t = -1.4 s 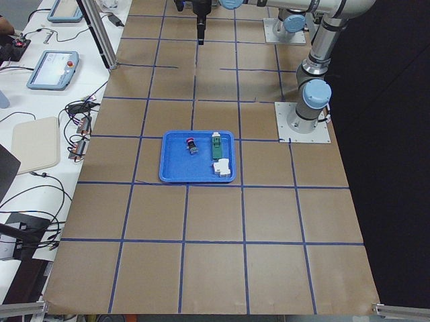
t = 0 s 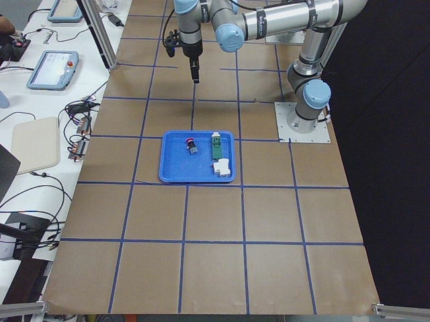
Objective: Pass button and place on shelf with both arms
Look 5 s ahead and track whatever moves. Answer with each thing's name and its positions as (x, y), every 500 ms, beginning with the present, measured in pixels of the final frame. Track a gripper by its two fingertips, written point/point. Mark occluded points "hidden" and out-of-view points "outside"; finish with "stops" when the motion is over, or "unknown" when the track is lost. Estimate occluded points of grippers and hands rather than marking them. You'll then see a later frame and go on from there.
red and black push button: (191, 146) (191, 146) (191, 146) (191, 146) (191, 146) (192, 141) (192, 134) (192, 127) hidden hidden hidden
robot's left gripper: (197, 83)/(197, 68) (181, 107)/(191, 93) (176, 131)/(192, 123) (181, 142)/(199, 136) (186, 149)/(202, 142) (189, 150)/(204, 144) (192, 149)/(199, 146) (191, 129)/(198, 126) (192, 83)/(200, 82) (197, 48)/(204, 47) (203, 22)/(210, 22)

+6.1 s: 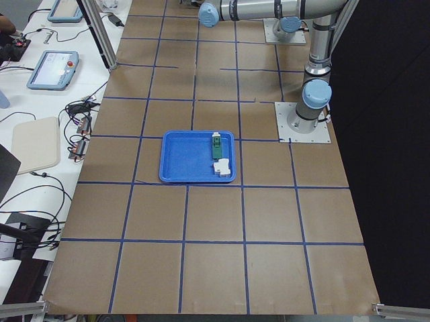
robot's left gripper: (206, 8)/(213, 8) (207, 5)/(214, 5) (209, 2)/(216, 2) (210, 0)/outside outside outside outside outside outside outside (206, 12)/(222, 7)

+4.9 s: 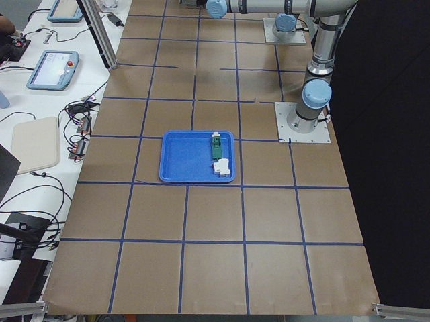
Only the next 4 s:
robot's left gripper: (205, 7)/(222, 2) (208, 22)/(224, 15) (210, 36)/(223, 25) (212, 42)/(217, 29) (208, 45)/(211, 32) stops

